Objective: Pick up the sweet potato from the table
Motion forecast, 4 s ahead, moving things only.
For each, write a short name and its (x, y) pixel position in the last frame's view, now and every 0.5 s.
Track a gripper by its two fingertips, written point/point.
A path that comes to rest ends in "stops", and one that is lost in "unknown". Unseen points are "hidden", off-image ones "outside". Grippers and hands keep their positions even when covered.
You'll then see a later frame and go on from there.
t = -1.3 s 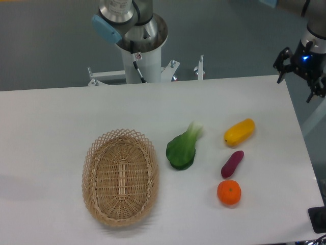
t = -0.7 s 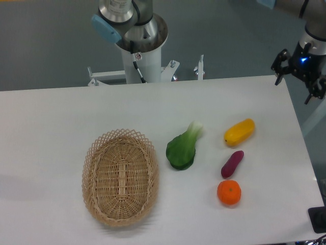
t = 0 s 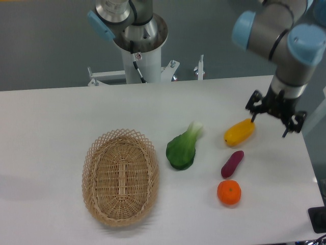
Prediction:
purple sweet potato: (232, 164) (232, 164) (232, 164) (233, 165) (234, 166) (244, 157) (232, 166) (203, 185) (185, 195)
gripper: (282, 134)/(254, 121) (265, 157)/(239, 145) (249, 166)/(225, 152) (246, 167)/(227, 156) (241, 165)/(235, 161) (255, 154)/(248, 150) (243, 160)/(235, 156) (209, 186)/(199, 182) (191, 192)/(182, 189)

